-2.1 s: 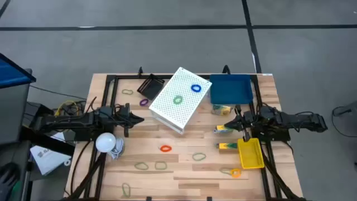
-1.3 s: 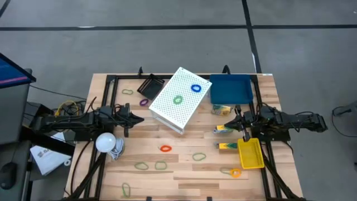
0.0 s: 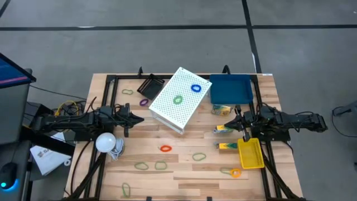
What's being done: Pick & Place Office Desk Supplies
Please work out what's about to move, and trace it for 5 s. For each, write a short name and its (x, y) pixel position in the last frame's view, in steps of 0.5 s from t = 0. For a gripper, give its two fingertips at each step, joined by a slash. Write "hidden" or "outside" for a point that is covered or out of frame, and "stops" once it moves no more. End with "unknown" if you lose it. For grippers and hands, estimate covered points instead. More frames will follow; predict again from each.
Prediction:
robot's left gripper: (144, 120)/(144, 120) (144, 121)/(144, 121) (144, 119)/(144, 119) (145, 118)/(145, 118) (145, 116)/(145, 116) (144, 112)/(144, 112) stops
robot's right gripper: (224, 125)/(224, 125) (224, 125)/(224, 125) (224, 125)/(224, 125) (225, 115)/(225, 115) (244, 94)/(244, 94) (261, 91)/(261, 91) (238, 96)/(237, 92) (228, 128)/(227, 119) (224, 137)/(224, 128) (223, 134)/(223, 125) (222, 131)/(223, 123)

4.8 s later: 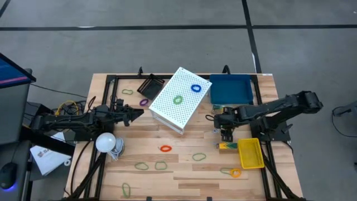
yellow and green crayon box: (225, 129) (223, 128) (229, 112) (233, 100) (235, 95) (236, 90) (237, 89) (238, 90) (238, 91) (236, 92) (234, 92)
robot's right gripper: (221, 131)/(222, 123) (222, 132)/(223, 127) (224, 128)/(225, 125) (237, 95)/(241, 94) (236, 85)/(240, 84) (237, 85)/(241, 85) (235, 88)/(239, 89) (238, 91)/(242, 92) (238, 90)/(244, 91) (234, 89)/(241, 90) (231, 92)/(237, 93)

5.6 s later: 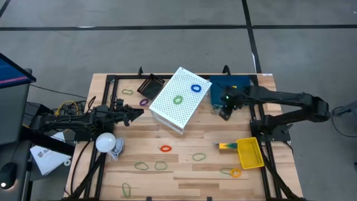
pale yellow crayon box: (221, 110) (221, 110) (221, 110) (221, 110) (221, 110) (221, 110) (221, 110) (221, 114) (219, 109) (226, 95) (225, 87)
robot's right gripper: (222, 109)/(225, 104) (222, 114)/(222, 108) (222, 112)/(223, 106) (222, 111)/(223, 105) (221, 110)/(223, 103) (220, 111)/(222, 105) (219, 114)/(221, 108) (218, 117)/(219, 113) (216, 110)/(218, 107) (228, 89)/(232, 89) (223, 80)/(226, 81)

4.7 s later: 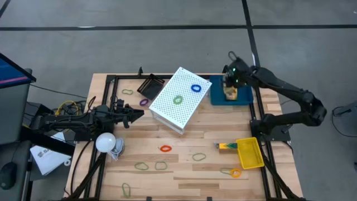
pale yellow crayon box: (229, 90) (222, 89) (221, 91) (221, 92) (221, 93) (221, 93) (219, 93) stops
robot's right gripper: (226, 81)/(229, 81) (219, 84)/(222, 84) (218, 87)/(222, 88) (219, 87)/(225, 87) (224, 88)/(229, 88) (226, 89)/(232, 88) (227, 93)/(231, 92) (226, 93)/(231, 92) (230, 96)/(234, 94) (234, 127)/(234, 122) (230, 153)/(230, 144)

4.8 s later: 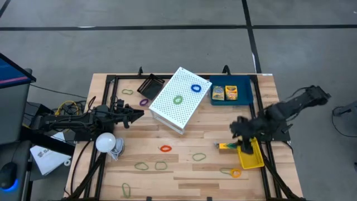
crayon box with light blue panel: (227, 146) (227, 146) hidden hidden hidden hidden (229, 111) (240, 92) (243, 90) stops
robot's right gripper: (233, 147)/(233, 140) (226, 151)/(227, 141) (224, 151)/(224, 141) (225, 150)/(226, 140) (223, 146)/(224, 139) (222, 138)/(223, 135) (231, 104)/(234, 102) (238, 89)/(241, 88) (240, 89)/(244, 87) (242, 89)/(249, 86) (240, 89)/(247, 85)

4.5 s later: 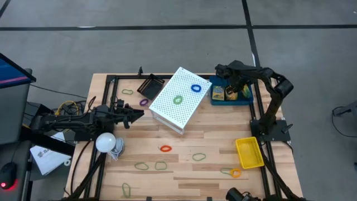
robot's right gripper: (242, 89)/(249, 86) (240, 89)/(247, 85) (242, 80)/(247, 78) (246, 78)/(246, 78) (246, 81)/(246, 81) (245, 88)/(245, 88) (235, 94)/(235, 94) (230, 91)/(230, 91) (216, 111)/(216, 111) (216, 136)/(216, 136) (218, 142)/(218, 142)

